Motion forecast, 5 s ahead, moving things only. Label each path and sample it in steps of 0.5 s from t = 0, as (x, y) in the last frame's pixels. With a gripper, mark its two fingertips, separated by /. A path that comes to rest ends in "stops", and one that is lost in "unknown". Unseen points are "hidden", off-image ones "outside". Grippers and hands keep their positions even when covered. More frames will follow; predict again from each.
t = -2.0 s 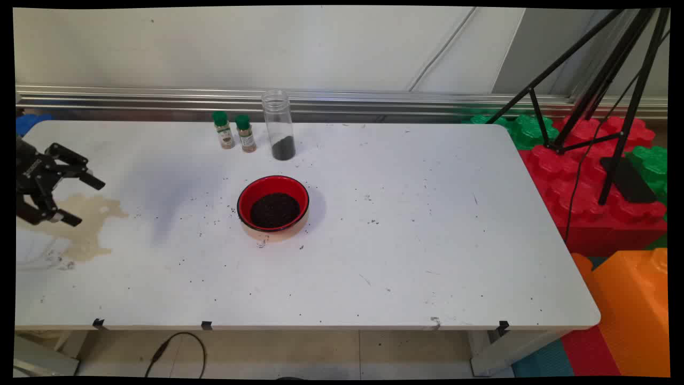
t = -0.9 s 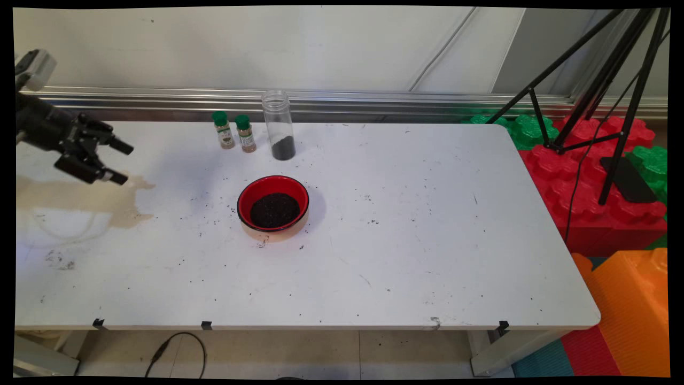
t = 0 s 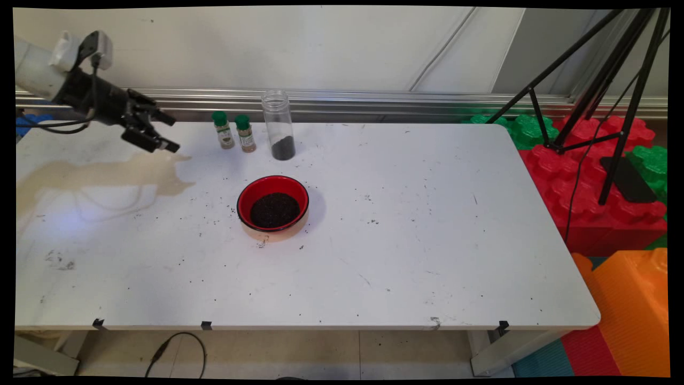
black two-finger gripper: (174, 122)/(178, 149) (202, 110)/(208, 135) (228, 102)/(234, 128) (245, 102)/(252, 128) (258, 105)/(264, 132) (263, 105)/(270, 132) (268, 104)/(275, 130) (272, 103)/(280, 128) (275, 101)/(284, 126) (278, 101)/(287, 125) (281, 102)/(290, 123)

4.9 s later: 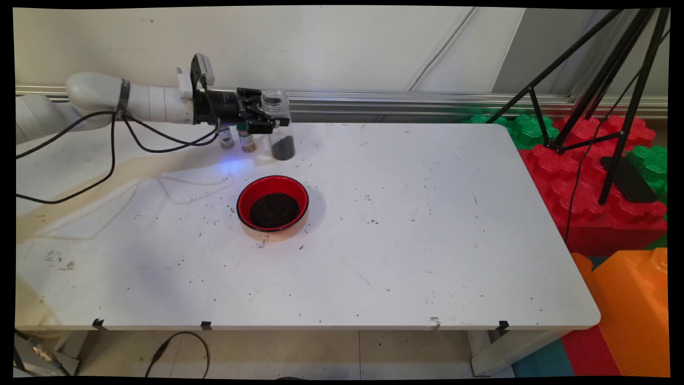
clear plastic jar: (279, 125) (280, 124) (279, 122) (276, 116) (272, 113) (271, 115) (272, 118) (273, 121) (271, 125) stops
black two-finger gripper: (281, 102)/(290, 123) (282, 102)/(290, 121) (281, 99)/(288, 118) (279, 94)/(286, 115) (276, 90)/(282, 114) (277, 94)/(280, 119) (280, 100)/(281, 126) (282, 106)/(282, 134) (284, 112)/(280, 143) (283, 117)/(277, 147) (282, 120)/(275, 148)

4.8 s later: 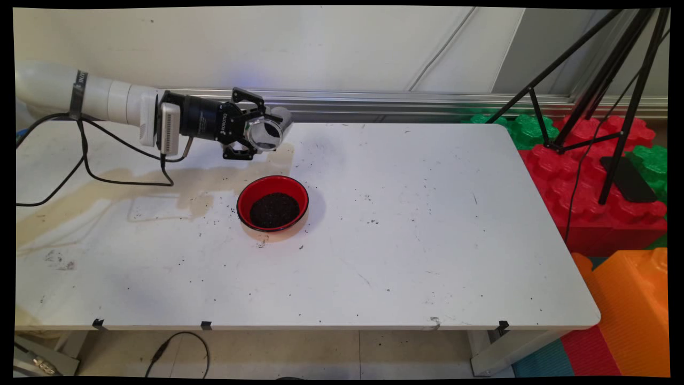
clear plastic jar: (268, 128) (269, 128) (270, 128) (271, 127) (273, 124) (276, 120) (279, 117) (281, 114) stops

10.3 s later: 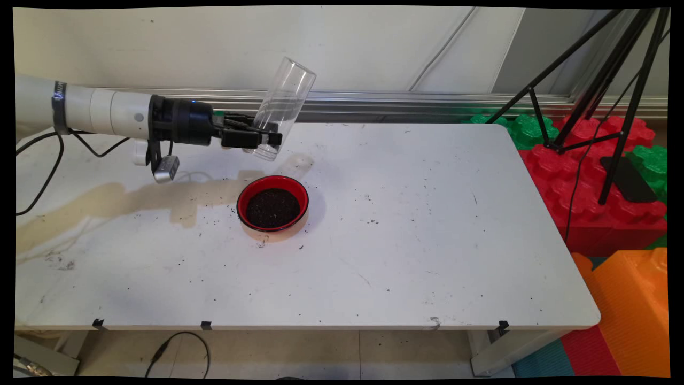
clear plastic jar: (282, 108) (282, 108) (282, 108) (281, 114) (278, 117) (276, 109) (275, 92) (272, 75) (269, 66) stops
black two-finger gripper: (282, 139)/(278, 127) (282, 139)/(278, 127) (281, 139)/(278, 126) (279, 146)/(276, 132) (277, 149)/(274, 135) (276, 141)/(273, 127) (276, 125)/(273, 112) (275, 109)/(272, 98) (274, 102)/(271, 92) (274, 100)/(271, 92) (274, 93)/(270, 92)

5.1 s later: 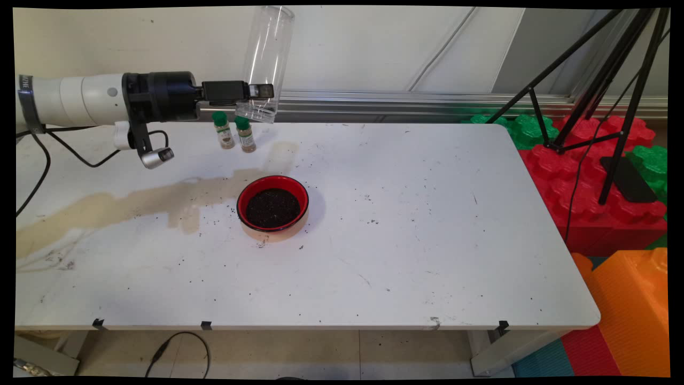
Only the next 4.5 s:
clear plastic jar: (265, 62) (265, 61) (265, 60) (263, 60) (261, 61) (259, 64) stops
black two-finger gripper: (274, 91)/(269, 92) (275, 82)/(269, 92) (275, 71)/(269, 91) (274, 63)/(270, 89) (273, 56)/(270, 88) (270, 52)/(268, 88) (268, 51)/(267, 90) (265, 46)/(267, 87) stops

